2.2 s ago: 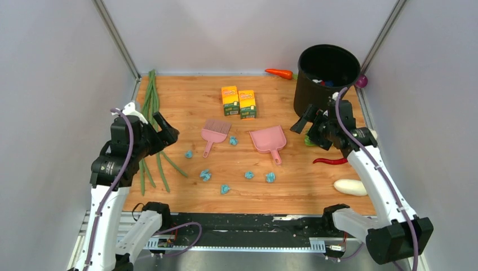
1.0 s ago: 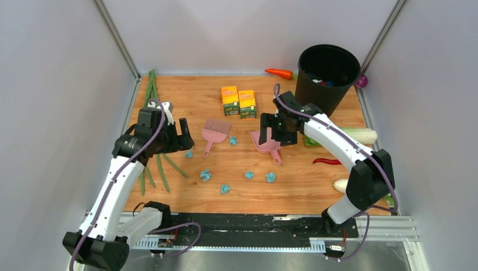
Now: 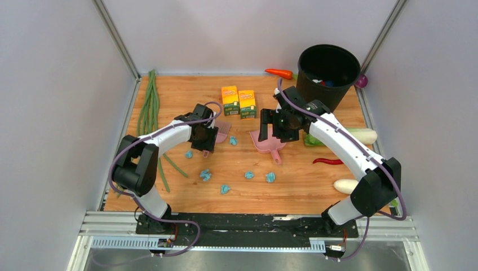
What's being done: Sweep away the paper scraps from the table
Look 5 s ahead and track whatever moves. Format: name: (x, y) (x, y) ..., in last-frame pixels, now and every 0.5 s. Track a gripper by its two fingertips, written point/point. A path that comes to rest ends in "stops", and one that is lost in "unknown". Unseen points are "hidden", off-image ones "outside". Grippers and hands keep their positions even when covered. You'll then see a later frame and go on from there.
pink hand brush: (214, 134) (215, 134) (217, 134) (216, 113) (210, 110) (205, 117) (209, 113) (222, 84) (225, 62) (230, 54) (230, 52)
robot's left gripper: (203, 150)/(213, 152) (203, 152)/(209, 154) (206, 153)/(206, 153) (205, 135)/(205, 135) (195, 139)/(195, 139) (194, 145)/(194, 145) (183, 139)/(201, 143) (175, 110)/(191, 110) (170, 89)/(176, 87) (192, 82)/(196, 79) (196, 77)/(198, 75)
robot's right gripper: (260, 140)/(281, 141) (259, 141)/(280, 142) (259, 141)/(280, 142) (251, 112)/(268, 120) (228, 101)/(240, 110) (208, 121)/(214, 124) (215, 117)/(215, 117) (223, 86)/(223, 87) (232, 70)/(231, 70) (235, 63)/(235, 63) (235, 62)/(234, 62)

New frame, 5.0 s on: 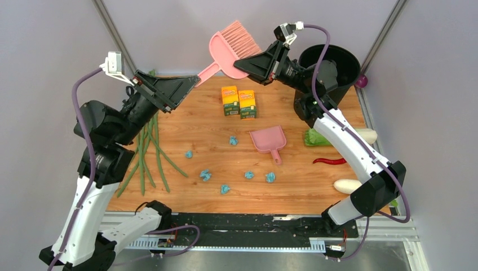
pink hand brush: (230, 52) (227, 53) (227, 55) (201, 88) (190, 118) (186, 138) (185, 141) stops
robot's left gripper: (197, 76)/(199, 75) (201, 76)/(202, 75) (201, 76)/(201, 76) (181, 98)/(181, 98) (177, 136)/(177, 136) (174, 143)/(174, 143) (172, 146)/(172, 146) stops
robot's right gripper: (235, 62)/(234, 62) (231, 63)/(231, 63) (239, 56)/(236, 65) (267, 67)/(276, 76) (269, 142)/(289, 143) (273, 156)/(290, 154) (268, 161)/(283, 158) (272, 166)/(286, 163) (270, 160)/(282, 157) stops

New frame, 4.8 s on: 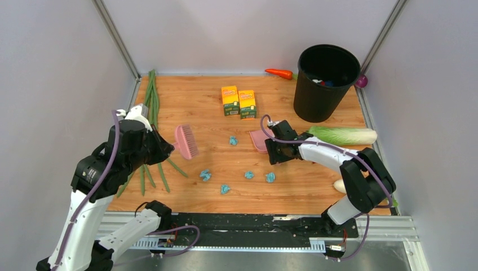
pink hand brush: (184, 142) (183, 142) (185, 140) (190, 132) (188, 134) (190, 136) (194, 133) (197, 139) (208, 141) (244, 157) (275, 180)
pink dustpan: (269, 142) (266, 141) (260, 132) (253, 131) (258, 134) (270, 145) (276, 168) (274, 185) (270, 173) (285, 136) (297, 127)
robot's left gripper: (173, 147)/(173, 147) (171, 147)/(171, 147) (172, 146)/(172, 146) (177, 135)/(177, 135) (175, 139)/(175, 139) (179, 139)/(179, 139) (186, 131)/(186, 131) (191, 137)/(191, 137) (200, 138)/(200, 138) (231, 151)/(231, 151) (266, 172)/(266, 172)
robot's right gripper: (270, 162)/(280, 159) (273, 161)/(278, 160) (270, 152)/(276, 151) (261, 154)/(266, 152) (269, 157)/(275, 155) (283, 167)/(289, 165) (289, 188)/(295, 186) (287, 204)/(293, 202) (283, 195)/(289, 193) (285, 165)/(292, 166) (291, 157)/(298, 159)

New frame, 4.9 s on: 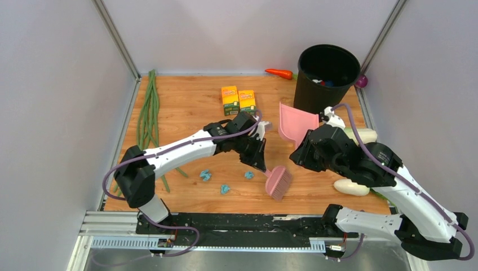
pink hand brush: (276, 180) (265, 178) (243, 159) (229, 140) (207, 135) (212, 134) (226, 135) (238, 140) (242, 145) (245, 153) (234, 144)
pink dustpan: (297, 127) (291, 131) (287, 147) (279, 162) (261, 170) (246, 173) (242, 169) (242, 166) (243, 168) (245, 168) (244, 162)
blue paper scrap: hidden hidden hidden hidden (233, 141) (233, 141) (234, 142) (241, 149) hidden hidden hidden
blue paper scrap: (249, 175) (249, 175) (234, 168) (219, 161) stops
robot's left gripper: (265, 171)/(265, 171) (256, 168)/(256, 168) (239, 152)/(239, 152) (227, 132)/(227, 132) (201, 128)/(201, 128) (214, 126)/(214, 126) (228, 128)/(228, 128) (238, 135)/(238, 135) (240, 139)/(240, 139) stops
robot's right gripper: (292, 156)/(298, 158) (288, 159)/(294, 160) (288, 174)/(295, 175) (285, 187)/(291, 187) (273, 191)/(279, 189) (260, 188)/(265, 185) (257, 186)/(261, 183) (257, 182)/(262, 179) (259, 183)/(263, 180) (262, 184)/(266, 181) (263, 184)/(267, 181)

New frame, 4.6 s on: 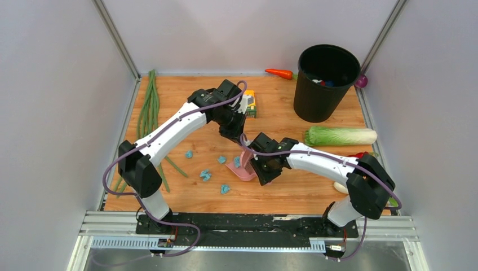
pink hand brush: (245, 154) (233, 143) (220, 131) (200, 121) (182, 127) (177, 134) (178, 136) (180, 137) (183, 136) (190, 135) (191, 137)
pink dustpan: (245, 168) (244, 161) (243, 154) (234, 137) (221, 120) (210, 101) (218, 87) (250, 62) (286, 45) (320, 30) (335, 26)
blue paper scrap: (238, 162) (237, 154) (236, 147) (229, 130) (216, 113) (208, 94) (220, 87) (253, 67) (287, 51) (324, 39) hidden
robot's left gripper: (242, 144)/(242, 144) (240, 140)/(240, 140) (219, 129)/(219, 129) (190, 120)/(190, 120) (172, 134)/(172, 134) (164, 142)/(164, 142) (165, 144)/(165, 144) (167, 143)/(167, 143) (170, 142)/(170, 142) (178, 138)/(178, 138) (178, 141)/(178, 141)
robot's right gripper: (262, 184)/(267, 181) (263, 183)/(267, 180) (260, 178)/(264, 175) (248, 157)/(253, 154) (236, 142)/(241, 140) (223, 125)/(229, 123) (231, 110)/(236, 108) (255, 85)/(261, 85) (288, 66)/(293, 68) (311, 53)/(314, 57) (325, 42)/(324, 47)

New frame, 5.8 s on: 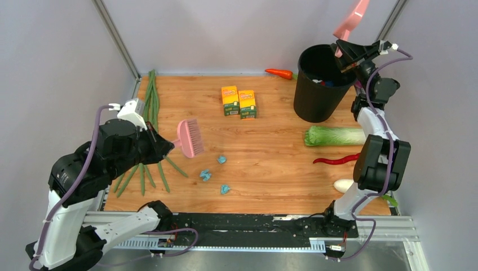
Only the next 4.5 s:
pink hand brush: (187, 139) (189, 139) (193, 146) (200, 159) (209, 175) (207, 179) (204, 179) (211, 183) (218, 183) (220, 185)
pink dustpan: (351, 22) (342, 19) (319, 33) (297, 73) (281, 115) (269, 161) (260, 198) (247, 208) (236, 205) (234, 204)
robot's left gripper: (173, 144)/(173, 144) (175, 144)/(175, 144) (180, 149)/(180, 149) (189, 158)/(189, 158) (204, 172)/(204, 172) (196, 171)/(196, 171) (196, 175)/(196, 175) (207, 173)/(207, 173) (215, 172)/(215, 172) (214, 175)/(214, 175)
robot's right gripper: (340, 39)/(335, 42) (334, 39)/(330, 43) (315, 55)/(313, 59) (294, 97)/(295, 101) (277, 140)/(281, 142) (275, 194)/(281, 192) (281, 223)/(286, 219) (268, 221)/(272, 216) (257, 218)/(261, 214) (255, 218)/(259, 214)

